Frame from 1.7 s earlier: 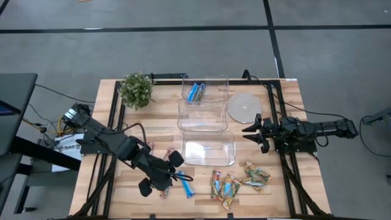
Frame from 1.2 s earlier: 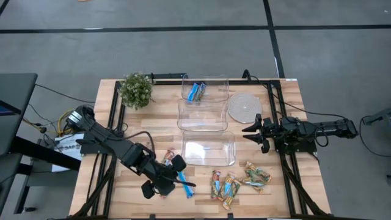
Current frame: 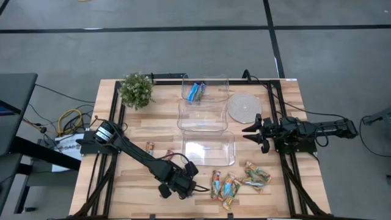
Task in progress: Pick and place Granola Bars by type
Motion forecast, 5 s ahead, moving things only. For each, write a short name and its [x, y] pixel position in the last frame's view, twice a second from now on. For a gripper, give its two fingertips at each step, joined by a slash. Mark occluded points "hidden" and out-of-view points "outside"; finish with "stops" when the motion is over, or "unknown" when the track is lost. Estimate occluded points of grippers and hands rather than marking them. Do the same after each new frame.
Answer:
blue granola bar: hidden [186, 185] [186, 186] [188, 186] [191, 179] [194, 170] [197, 159] [192, 122] [188, 86] [187, 66] [191, 71]
robot's left gripper: [187, 180]/[182, 183] [187, 177]/[181, 182] [184, 181]/[182, 182] [186, 179]/[185, 180] [189, 181]/[188, 182] [190, 170]/[189, 171] [196, 157]/[196, 159] [201, 100]/[202, 101] [186, 69]/[187, 70] [186, 68]/[187, 69] [191, 76]/[192, 76]

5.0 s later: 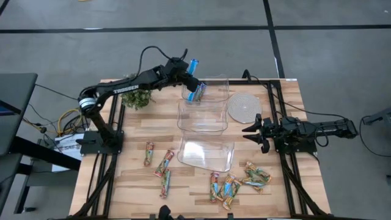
blue granola bar: [191, 71] [194, 77] [196, 84] [195, 85] [196, 87] [196, 91] stops
robot's left gripper: [191, 76]/[192, 76] [197, 87]/[197, 87] [196, 88]/[197, 88] [195, 89]/[195, 89] [194, 90]/[196, 90] [195, 88]/[198, 89] [204, 82]/[207, 84] [211, 85]/[213, 89] [211, 121]/[210, 127] [201, 165]/[198, 170] [195, 175]/[192, 180]

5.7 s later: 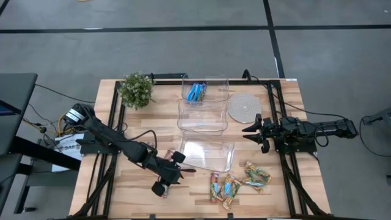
robot's left gripper: [184, 179]/[181, 183] [193, 182]/[191, 186] [216, 186]/[214, 191] [223, 176]/[222, 181] [225, 167]/[225, 171] [225, 164]/[225, 168] [225, 167]/[225, 171] [219, 168]/[218, 173] [194, 159]/[194, 163] [170, 150]/[171, 154] [152, 144]/[154, 146]

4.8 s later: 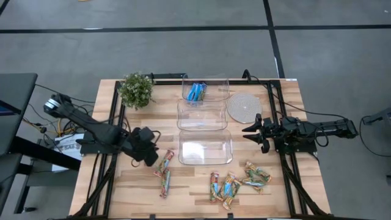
green and red granola bar: hidden hidden [148, 154] [148, 154] [148, 154] [148, 154] [148, 154] [148, 154] [150, 152] [156, 144] [163, 132]
robot's left gripper: [157, 146]/[158, 149] [151, 143]/[154, 145] [146, 150]/[149, 152] [143, 148]/[150, 150] [144, 150]/[152, 153] [145, 150]/[152, 153] [145, 155]/[152, 157] [145, 154]/[152, 157] [148, 154]/[151, 156] [159, 148]/[160, 149] [166, 133]/[168, 133]

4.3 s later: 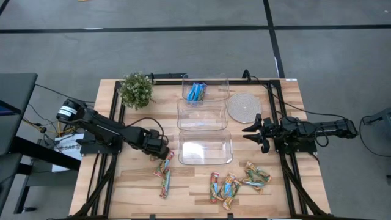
green and red granola bar: [153, 149] [160, 137] [167, 125] [173, 118] [179, 113] [186, 106] [193, 103] [193, 109] [192, 115] [192, 116] [194, 121]
robot's left gripper: [155, 151]/[157, 152] [163, 139]/[165, 140] [170, 126]/[171, 126] [174, 121]/[175, 121] [177, 117]/[178, 117] [191, 105]/[192, 106] [195, 103]/[196, 104] [196, 108]/[197, 108] [191, 117]/[193, 118] stops

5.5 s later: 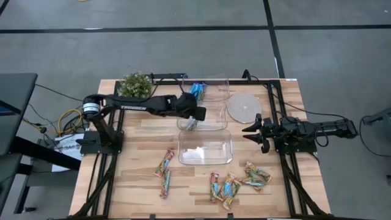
robot's left gripper: [197, 112]/[200, 113] [201, 101]/[204, 103] [202, 107]/[205, 109] [188, 121]/[189, 125] [164, 134]/[165, 137] [160, 137]/[162, 140] [157, 149]/[160, 151] [157, 154]/[160, 157] [158, 155]/[162, 159] [161, 157]/[168, 163] [160, 157]/[166, 162]

